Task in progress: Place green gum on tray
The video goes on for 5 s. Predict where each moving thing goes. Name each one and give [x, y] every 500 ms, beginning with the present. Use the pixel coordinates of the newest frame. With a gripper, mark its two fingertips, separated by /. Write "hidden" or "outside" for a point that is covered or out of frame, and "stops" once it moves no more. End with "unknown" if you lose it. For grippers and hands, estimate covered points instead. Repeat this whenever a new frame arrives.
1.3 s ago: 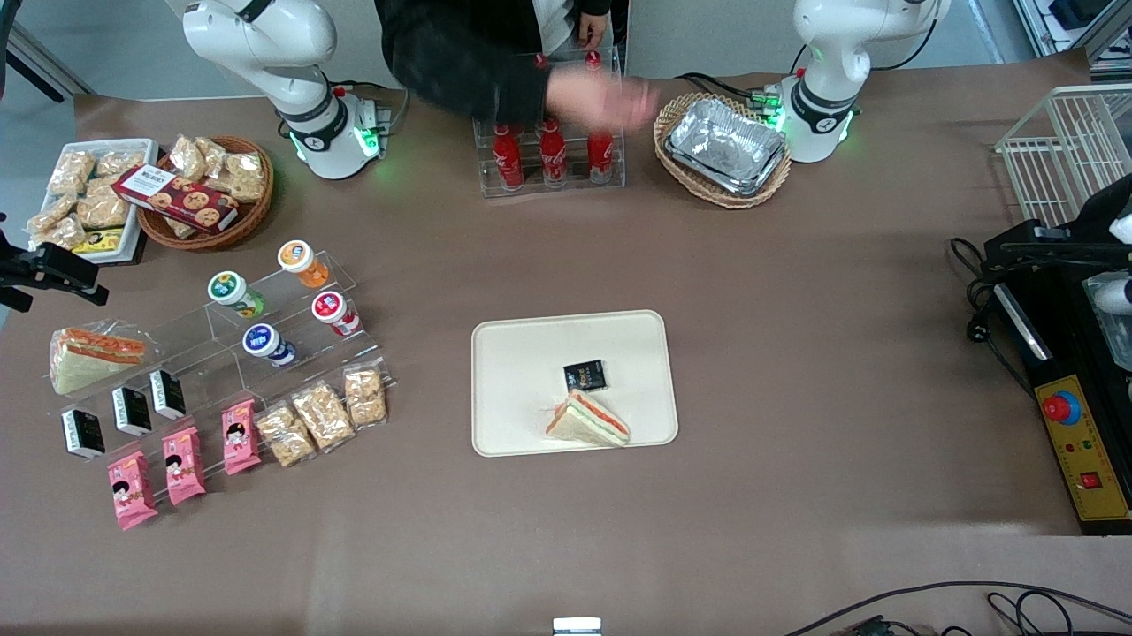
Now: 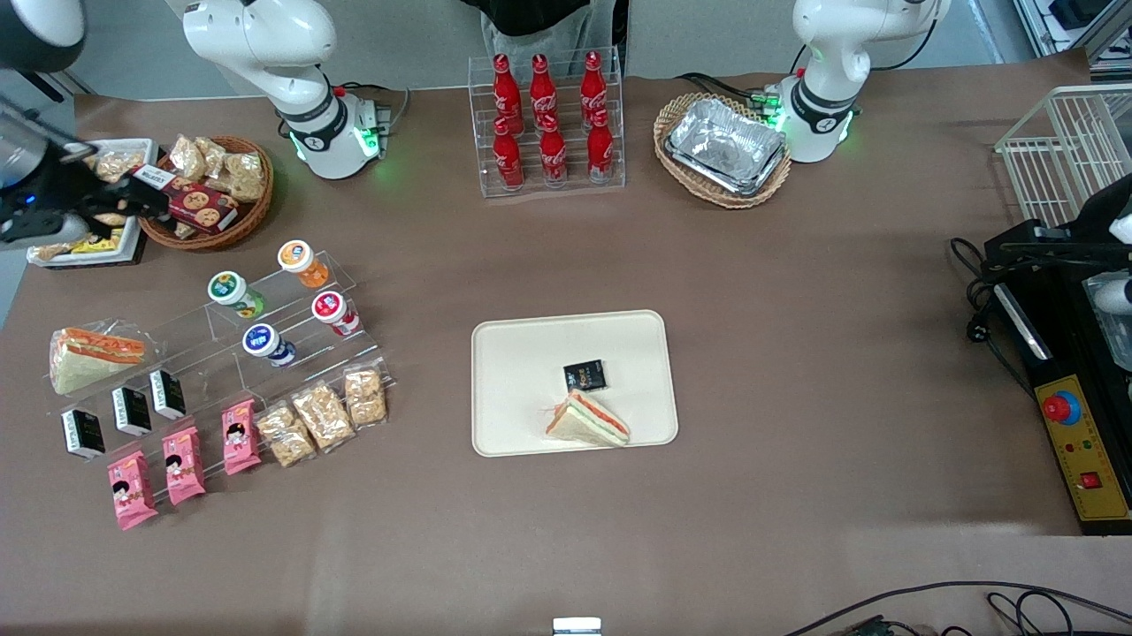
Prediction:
green gum bottle: [235, 293] [235, 293] [235, 293] [235, 293] [225, 282] [186, 237] hidden hidden hidden hidden hidden
robot gripper: [168, 212]/[164, 191] [195, 239]/[194, 218] [222, 267]/[224, 246] [243, 291]/[249, 269] [229, 281]/[238, 261] [205, 233]/[216, 214] [346, 257]/[360, 239] [487, 281]/[504, 263] [530, 312]/[547, 295] [530, 341]/[545, 323] [489, 322]/[501, 303]

